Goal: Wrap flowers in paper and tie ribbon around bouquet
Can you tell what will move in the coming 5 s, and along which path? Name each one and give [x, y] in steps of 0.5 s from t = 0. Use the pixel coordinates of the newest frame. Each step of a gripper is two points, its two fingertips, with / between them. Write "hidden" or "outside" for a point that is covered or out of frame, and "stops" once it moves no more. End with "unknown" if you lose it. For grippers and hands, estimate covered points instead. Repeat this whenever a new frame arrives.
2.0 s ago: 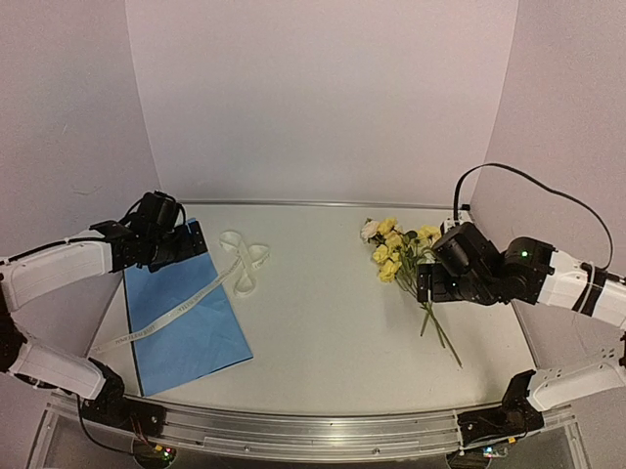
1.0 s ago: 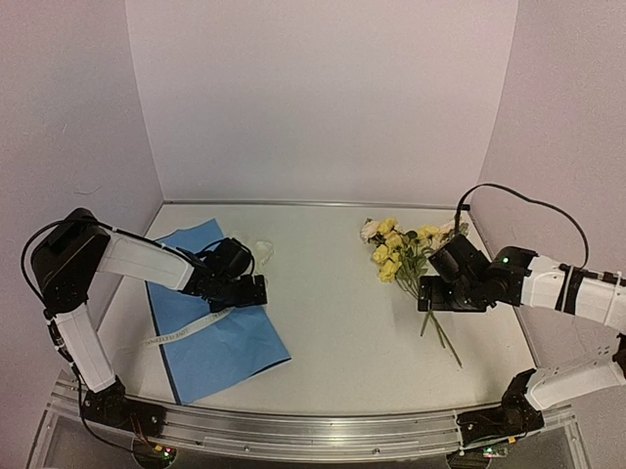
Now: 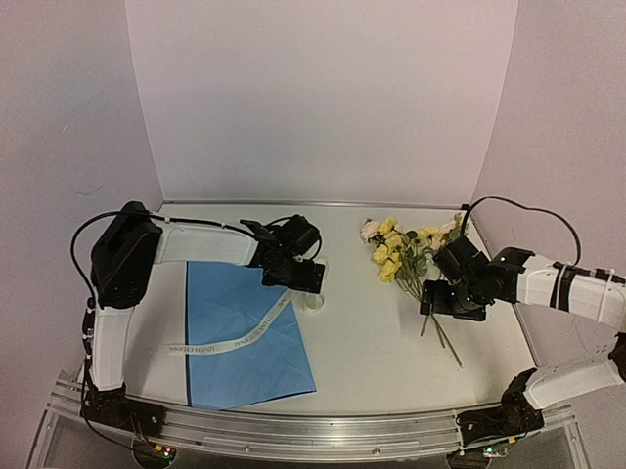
blue wrapping paper: [246, 321] [246, 321] [246, 321] [246, 321] [246, 321] [246, 321] [255, 321] [268, 319] [278, 319] stops
cream printed ribbon: [269, 313] [267, 312] [244, 304] [196, 293] [173, 299] [151, 305] stops
left gripper: [319, 291]/[266, 283] [318, 285]/[284, 278] [266, 261]/[259, 261] [194, 231]/[183, 235] [195, 238]/[170, 249] [196, 244]/[157, 264] [225, 252]/[182, 270] [261, 259]/[216, 275] [283, 272]/[238, 285] [237, 319]/[203, 331] [227, 331]/[195, 343]
right gripper: [424, 313]/[482, 320] [433, 317]/[490, 325] [428, 320]/[485, 326] [402, 321]/[459, 321] [356, 329]/[414, 321] [310, 336]/[369, 321] [317, 338]/[376, 323] [333, 339]/[393, 325] [343, 343]/[404, 329] [326, 366]/[380, 347] [289, 405]/[321, 386]

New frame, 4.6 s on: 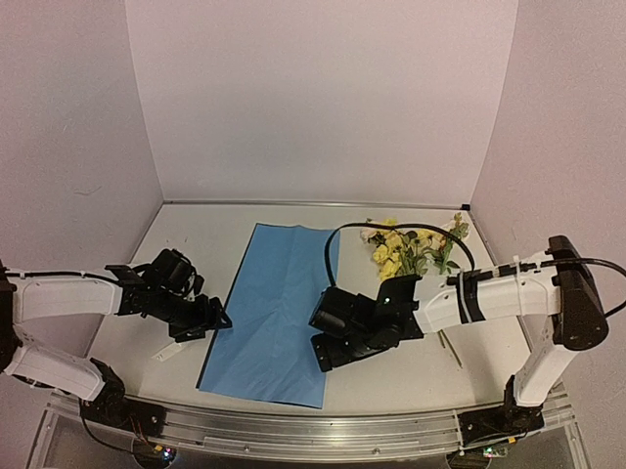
blue wrapping paper: [278, 319] [278, 319] [278, 319] [280, 308] [280, 307] stops
left gripper: [231, 325]/[199, 337] [227, 331]/[195, 343] [224, 330]/[192, 342] [223, 329]/[192, 342] [225, 336]/[198, 352] [227, 318]/[205, 336] [234, 318]/[214, 335] [236, 318]/[216, 335] [235, 318]/[215, 334] [228, 306]/[208, 326] [231, 298]/[214, 317]
right gripper: [324, 369]/[377, 350] [286, 406]/[318, 387] [262, 408]/[299, 396] [254, 403]/[292, 395] [265, 403]/[301, 386] [290, 397]/[310, 363] [290, 398]/[303, 360] [284, 398]/[295, 362] [276, 397]/[288, 364] [275, 389]/[295, 351] [278, 382]/[307, 339]

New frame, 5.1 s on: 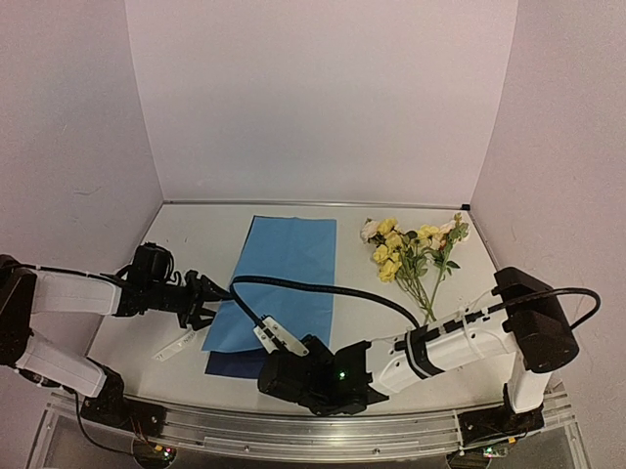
blue wrapping paper: [280, 302] [263, 286] [252, 281] [257, 283] [274, 289] [285, 298] [294, 303] stops
cream printed ribbon: [150, 305] [150, 305] [146, 306] [144, 306] [144, 306] [144, 306] [144, 306] [144, 306] [143, 303] [138, 294] [138, 290]
left gripper: [232, 296]/[215, 316] [226, 270]/[223, 274] [224, 250]/[222, 254] [296, 275]/[293, 279] [357, 287]/[354, 291] [374, 301]/[365, 305] [354, 299]/[328, 304] [273, 292]/[250, 303] [258, 290]/[239, 301] [257, 267]/[240, 277] [260, 259]/[243, 268]
right gripper: [279, 381]/[309, 337] [286, 387]/[326, 317] [362, 307]/[383, 307] [398, 291]/[447, 303] [412, 285]/[464, 304] [412, 276]/[462, 301] [401, 281]/[450, 305] [383, 303]/[419, 317] [375, 319]/[397, 327] [365, 345]/[387, 354] [387, 321]/[434, 334]

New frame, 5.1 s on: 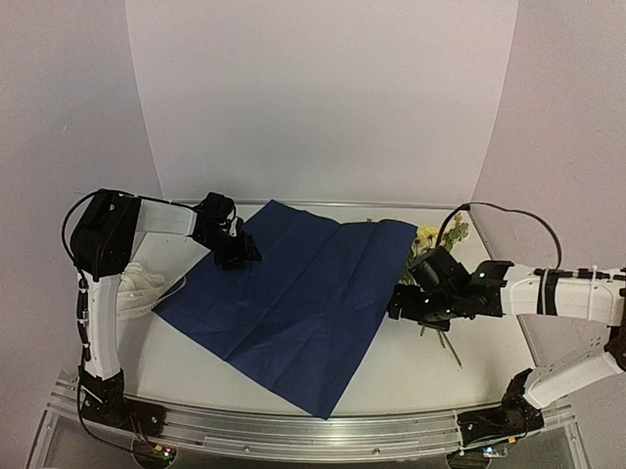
blue wrapping paper: [292, 300] [292, 300] [292, 300] [292, 301] [292, 306] [309, 317] [313, 321] [311, 319] [311, 319] [314, 316] [317, 314]
yellow flower stem: [409, 266] [409, 266] [410, 266] [426, 264] [468, 249] [478, 225] [458, 219] [390, 212] [327, 215] [321, 226] [321, 236]
pale pink flower stem: [397, 264] [397, 264] [399, 264] [416, 261] [457, 251] [449, 268] [446, 274] stops
pink flower stem with buds: [444, 259] [444, 259] [444, 259] [447, 258] [466, 253] [462, 262] [462, 268] stops
left gripper: [261, 258]/[244, 267] [278, 242]/[257, 250] [316, 259]/[294, 265] [327, 277]/[307, 283] [342, 304]/[323, 307] [371, 320]/[351, 317] [357, 305]/[337, 305] [308, 275]/[288, 281] [285, 285]/[268, 289] [288, 284]/[271, 287] [291, 281]/[273, 284]
right gripper: [391, 317]/[442, 329] [412, 313]/[464, 315] [413, 301]/[450, 304] [428, 305]/[438, 306] [451, 292]/[459, 293] [465, 276]/[473, 277] [445, 269]/[453, 270] [380, 258]/[388, 259] [315, 254]/[323, 255] [303, 253]/[325, 260] [303, 250]/[343, 263]

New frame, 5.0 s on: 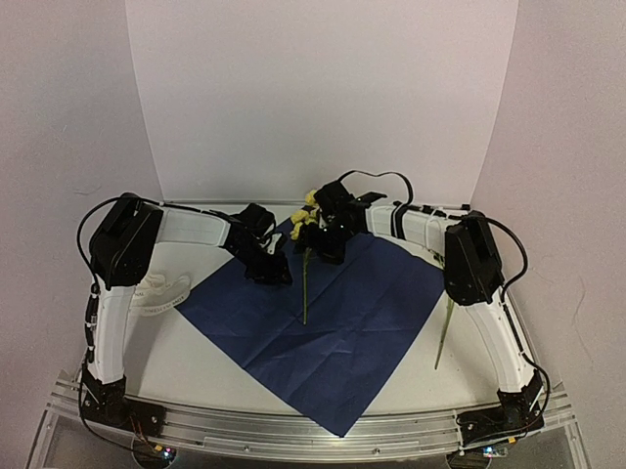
pale pink flower stem: [447, 274] [447, 274] [447, 274] [446, 272] [447, 272] [445, 261] [398, 244] [330, 225] [312, 231] [310, 237] [310, 237]
pink flower stem with buds: [463, 268] [463, 268] [463, 268] [462, 268] [460, 267] [460, 254] [445, 253] [422, 261] stops
right gripper: [296, 249]/[335, 263] [399, 255]/[443, 265] [436, 289]/[471, 299] [442, 300]/[461, 307] [444, 303]/[454, 308] [443, 290]/[451, 292] [400, 270]/[408, 272] [338, 251]/[345, 252] [318, 258]/[326, 259] [332, 254]/[363, 264] [353, 255]/[383, 266]

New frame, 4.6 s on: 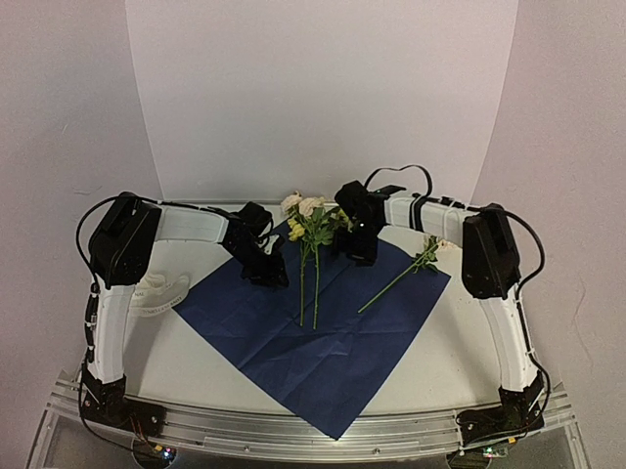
pink flower stem with buds: [421, 262] [422, 261] [423, 259] [424, 258] [423, 257] [422, 256] [402, 246] [358, 228] [332, 228] [336, 233] [336, 233]
right gripper: [334, 254]/[366, 265] [356, 255]/[386, 266] [379, 256]/[406, 267] [400, 257]/[424, 269] [404, 261]/[421, 270] [407, 265]/[418, 271] [392, 258]/[400, 261] [352, 245]/[359, 247] [325, 254]/[333, 256] [328, 259]/[342, 263] [332, 255]/[362, 267]

